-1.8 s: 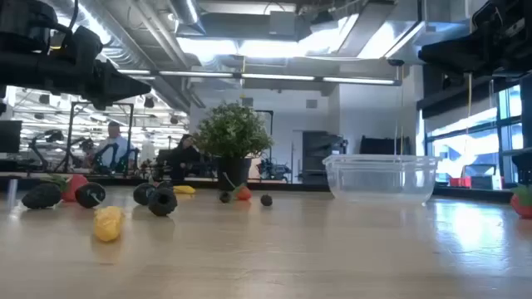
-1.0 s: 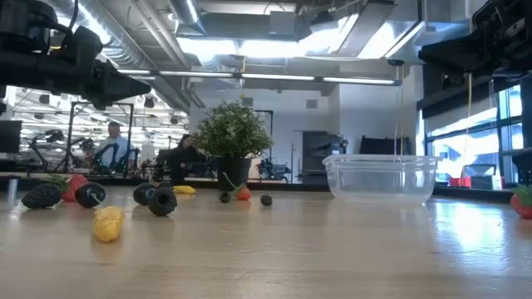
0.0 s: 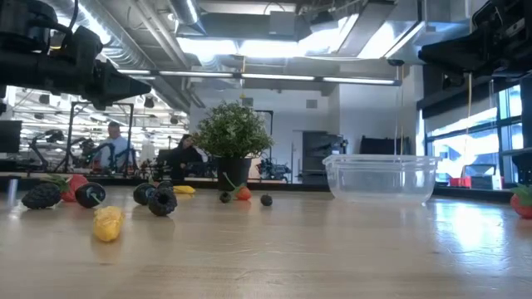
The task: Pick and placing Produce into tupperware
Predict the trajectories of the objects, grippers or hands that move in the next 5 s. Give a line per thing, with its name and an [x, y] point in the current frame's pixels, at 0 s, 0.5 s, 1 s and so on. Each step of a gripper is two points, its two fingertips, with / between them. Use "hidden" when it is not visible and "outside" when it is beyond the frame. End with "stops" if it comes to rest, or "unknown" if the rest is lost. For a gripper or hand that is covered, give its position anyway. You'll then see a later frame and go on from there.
robot's right gripper: [422, 51]/[419, 54] [422, 51]/[418, 54] [422, 43]/[417, 50] [426, 27]/[414, 49] [423, 9]/[413, 30] [418, 60]/[423, 76] [468, 111]/[478, 121] [477, 110]/[495, 128] [516, 157]/outside [526, 216]/outside outside

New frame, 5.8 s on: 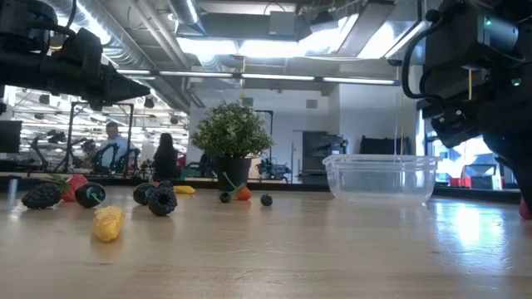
red strawberry: [529, 206] [459, 148] [389, 90] [365, 102] [371, 160] [373, 181] [373, 188] stops
robot's right gripper: outside outside [378, 74]/[384, 86] [357, 112]/[364, 115] [366, 168]/[372, 168] [366, 180]/[373, 180] [349, 144]/[355, 148] [376, 45]/[364, 57] [492, 72]/[443, 86] outside/[510, 184] outside/[516, 217]

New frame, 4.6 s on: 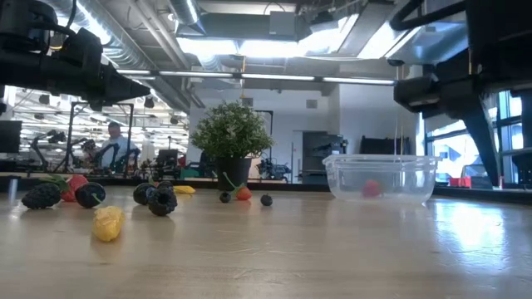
small yellow banana: hidden hidden hidden [443, 168] [375, 129] [367, 155] [375, 176] [369, 189] [365, 195] stops
robot's right gripper: outside/[508, 191] outside/[523, 225] outside [444, 175]/[442, 174] [357, 104]/[357, 104] [363, 159]/[363, 160] [367, 177]/[368, 177] [352, 160]/[364, 163] [265, 69]/[273, 86] [249, 119]/[247, 127] [261, 193]/[257, 191]

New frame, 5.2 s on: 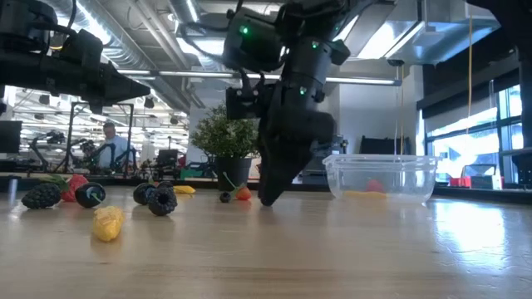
robot's right gripper: [265, 205]/[260, 200] [270, 207]/[265, 203] [267, 205]/[265, 203] [265, 202]/[265, 202] [265, 203]/[264, 202] [261, 207]/[260, 206] [266, 232]/[266, 230] [255, 231]/[256, 229] [250, 229]/[251, 227] [257, 229]/[257, 229] [254, 228]/[255, 227]

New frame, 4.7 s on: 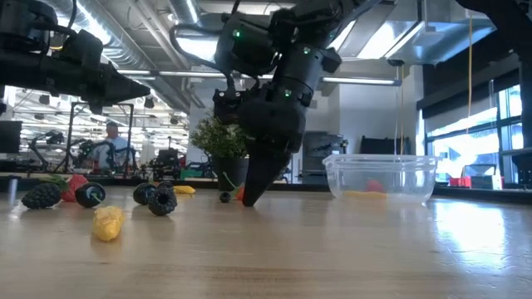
robot's right gripper: [256, 229]/[257, 228] [253, 228]/[254, 227] [253, 226]/[253, 225] [250, 207]/[250, 206] [266, 156]/[266, 157] [327, 128]/[327, 129] [355, 171]/[357, 171] [354, 172]/[357, 172] [328, 144]/[332, 148] [259, 87]/[262, 93] [243, 155]/[242, 154]

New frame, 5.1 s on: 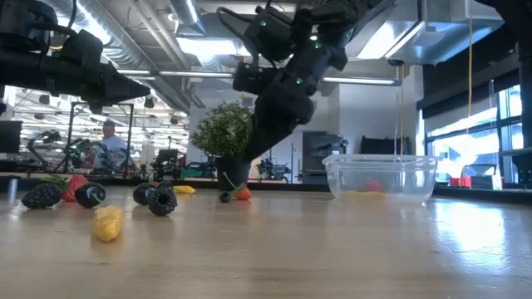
red cherry with green stem: [243, 193] [245, 193] [248, 193] [252, 186] [258, 173] [263, 159] [328, 140] [362, 158] [368, 175] [368, 189] [368, 189]
robot's right gripper: [241, 161]/[240, 161] [230, 164]/[230, 163] [234, 197]/[233, 193] [239, 200]/[239, 196] [244, 201]/[244, 198] [254, 163]/[255, 163] [329, 139]/[330, 140] [355, 166]/[357, 166] [358, 175]/[359, 175] [352, 169]/[352, 169] [299, 71]/[305, 81]

